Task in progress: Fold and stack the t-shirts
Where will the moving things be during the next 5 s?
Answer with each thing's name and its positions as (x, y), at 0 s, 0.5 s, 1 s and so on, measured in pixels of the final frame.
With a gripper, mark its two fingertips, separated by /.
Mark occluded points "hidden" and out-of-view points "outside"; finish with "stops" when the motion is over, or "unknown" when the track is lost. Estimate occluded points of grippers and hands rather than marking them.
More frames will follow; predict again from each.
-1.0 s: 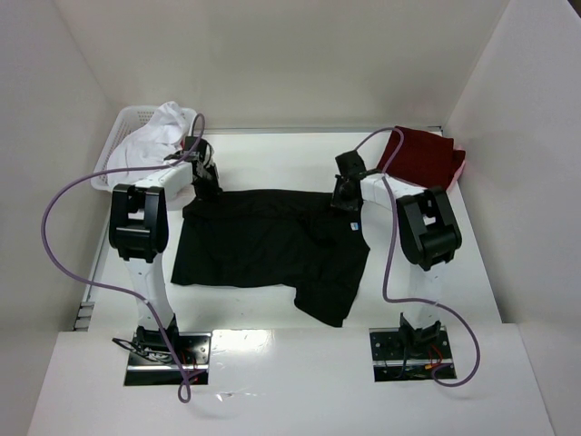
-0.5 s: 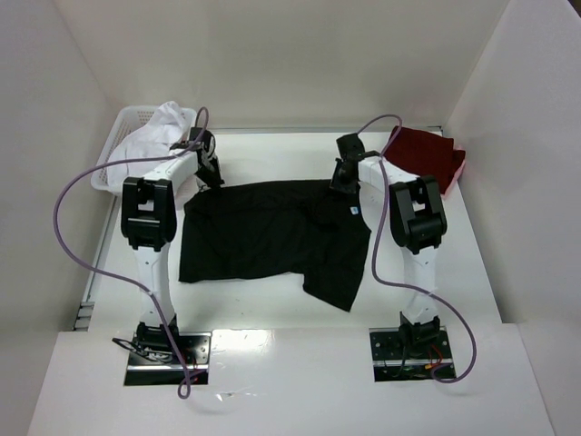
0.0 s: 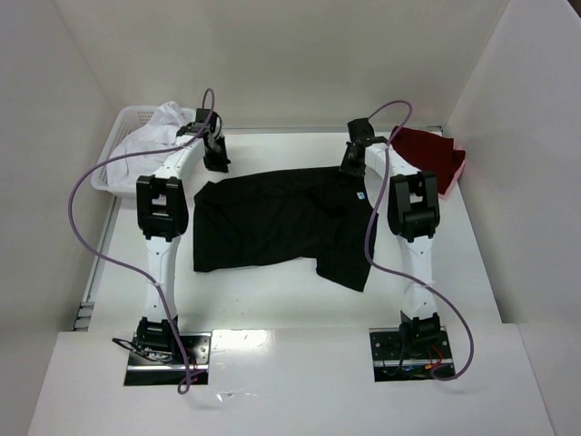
black t-shirt: (290, 221) (291, 220) (291, 220) (291, 220) (291, 220) (291, 219) (291, 219) (291, 219) (291, 216) (289, 205) (289, 199)
robot's left gripper: (227, 171)/(228, 171) (206, 158)/(230, 153) (200, 233)/(223, 220) (194, 240)/(214, 223) (193, 246)/(212, 228) (201, 256)/(211, 244) (194, 267)/(205, 253) (197, 273)/(201, 267) (199, 261)/(199, 261) (202, 206)/(202, 206) (205, 187)/(205, 187)
robot's right gripper: (346, 176)/(346, 176) (345, 164)/(371, 173) (347, 241)/(372, 257) (338, 271)/(361, 289) (348, 275)/(367, 291) (358, 281)/(358, 281) (358, 279)/(358, 279) (357, 276)/(357, 276) (356, 260)/(356, 260) (368, 207)/(368, 207) (359, 173)/(359, 173)

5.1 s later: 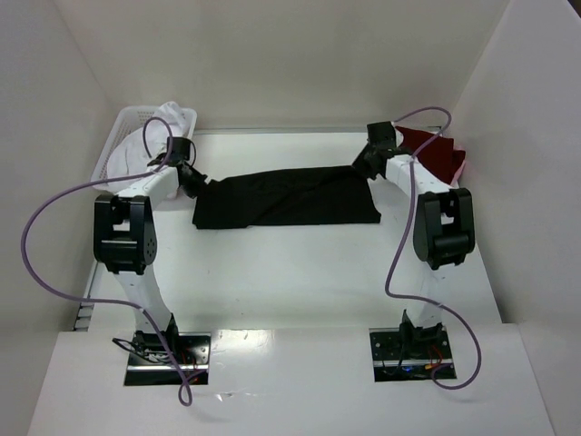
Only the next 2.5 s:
robot's left gripper: (204, 190)/(204, 190) (201, 186)/(217, 169) (222, 156)/(243, 154) (228, 185)/(246, 198) (224, 190)/(243, 204) (230, 223)/(253, 232)
robot's right gripper: (356, 170)/(356, 170) (344, 161)/(364, 173) (346, 142)/(368, 157) (344, 171)/(364, 189) (337, 177)/(357, 195) (325, 189)/(346, 204)

